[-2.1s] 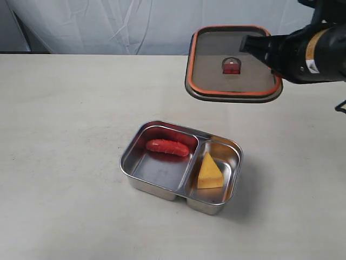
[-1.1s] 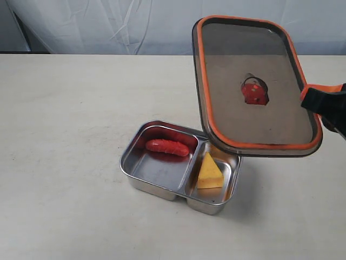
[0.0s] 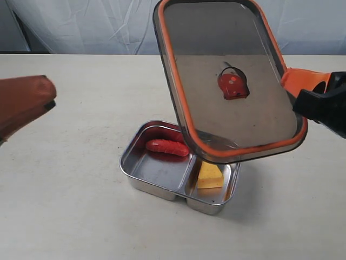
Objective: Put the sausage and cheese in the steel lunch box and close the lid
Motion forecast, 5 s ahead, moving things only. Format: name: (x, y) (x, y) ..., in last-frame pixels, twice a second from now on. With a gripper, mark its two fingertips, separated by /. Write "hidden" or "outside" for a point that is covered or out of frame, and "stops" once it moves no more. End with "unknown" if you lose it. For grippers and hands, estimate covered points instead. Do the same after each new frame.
tinted lid with orange seal: (229, 79) (217, 73) (178, 96) (172, 96) (157, 111) (152, 107) (149, 106) (132, 96) (122, 79) (149, 84) (174, 112)
robot's left gripper: (48, 95)/(45, 84) (94, 91)/(94, 80) (95, 91)/(94, 80) (92, 77)/(92, 64) (96, 73)/(98, 57) (97, 67)/(97, 63) (97, 68)/(98, 64) (93, 65)/(96, 64) (83, 51)/(90, 56) (139, 64)/(143, 77) (178, 107)/(179, 117)
robot's right gripper: (287, 75)/(289, 75) (279, 70)/(280, 70) (240, 82)/(241, 82) (236, 81)/(237, 81) (224, 87)/(225, 87) (220, 93)/(221, 92) (221, 97)/(239, 92) (263, 84)/(286, 81) (266, 81)/(288, 79) (266, 81)/(288, 79) outside

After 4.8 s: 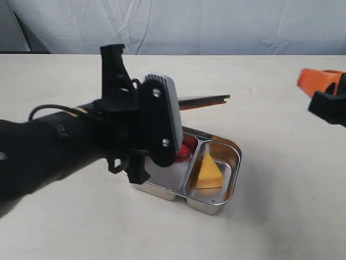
tinted lid with orange seal: (168, 106) (184, 121) (179, 131) (182, 142) (183, 152) (184, 158) (186, 161) stops
steel lunch box: (182, 167) (182, 167) (182, 167) (182, 167) (182, 167) (182, 170) (182, 173) (183, 175) (183, 178) stops
red sausage: (168, 147) (168, 147) (168, 147) (168, 147) (168, 147) (169, 150) (171, 152) (172, 153) (174, 155) stops
yellow cheese wedge: (210, 173) (210, 173) (210, 173) (210, 173) (210, 173) (210, 177) (211, 181) (211, 183) (211, 186) stops
robot's left gripper: (166, 94)/(168, 105) (198, 118)/(198, 127) (199, 141)/(198, 148) (204, 156)/(202, 164) (201, 167)/(199, 181) (202, 162)/(199, 194) (209, 175)/(205, 209) (204, 174)/(202, 209) (194, 171)/(195, 207) (192, 172)/(195, 209) (200, 176)/(204, 216)
robot's right gripper: (296, 75)/(321, 75) outside outside outside outside outside outside outside outside outside outside

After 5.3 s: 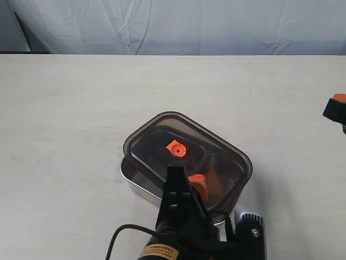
tinted lid with orange seal: (188, 163) (188, 163) (188, 163) (188, 163) (188, 163) (188, 163) (188, 163) (188, 163) (188, 163) (187, 165) (184, 170)
robot's left gripper: (200, 177)/(205, 218) (179, 142)/(187, 165) (186, 53)/(186, 53) (164, 9)/(164, 9) (177, 55)/(177, 55) (133, 85)/(133, 85) (98, 84)/(98, 84) (86, 103)/(87, 103) (85, 99)/(86, 99) stops
robot's right gripper: (334, 100)/outside (326, 107)/outside (326, 107)/outside (325, 107)/outside (326, 107)/outside (309, 98)/(309, 98) (247, 67)/(247, 67) (200, 82)/(200, 82) (178, 99)/(178, 99) (176, 111)/(176, 111) (175, 116)/(175, 116)

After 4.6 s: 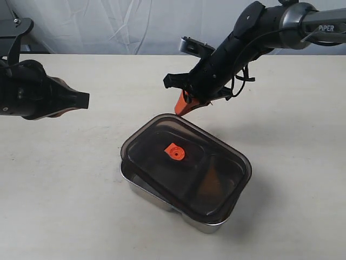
tinted lid with orange seal: (186, 166) (183, 171) (183, 173) (183, 174) (183, 176) stops
robot's left gripper: (85, 99)/(85, 99) (85, 99)/(85, 99) (85, 100)/(86, 100) (94, 121)/(94, 121) (121, 121)/(121, 121) (140, 150)/(140, 150) (143, 164)/(144, 164) (142, 164)/(142, 164) (140, 151)/(141, 151) (157, 147)/(157, 147) (164, 153)/(164, 153)
robot's right gripper: (176, 113)/(176, 113) (173, 118)/(173, 118) (174, 127)/(174, 127) (200, 98)/(200, 98) (198, 105)/(198, 105) (206, 147)/(206, 147) (211, 169)/(211, 169) (209, 176)/(209, 176) (208, 181)/(208, 181) stops

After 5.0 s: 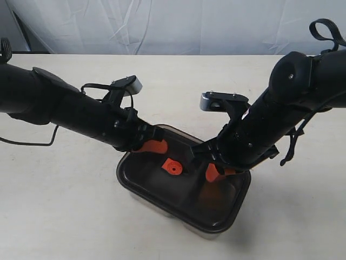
robot's left gripper: (164, 153)/(164, 153) (154, 141)/(154, 141) (148, 121)/(148, 121) (161, 136)/(161, 137) (164, 141)/(164, 141) (99, 76)/(99, 76) (35, 72)/(36, 72) stops
robot's right gripper: (208, 182)/(208, 182) (208, 175)/(208, 175) (210, 146)/(210, 146) (211, 152)/(211, 152) (211, 153)/(211, 153) (241, 117)/(241, 117) (260, 160)/(260, 160) outside outside outside outside

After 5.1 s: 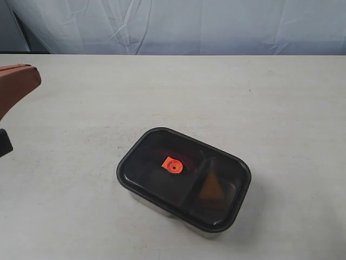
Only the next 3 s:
robot's left gripper: (35, 72)/(35, 72) (33, 73)/(33, 73) outside outside outside outside outside

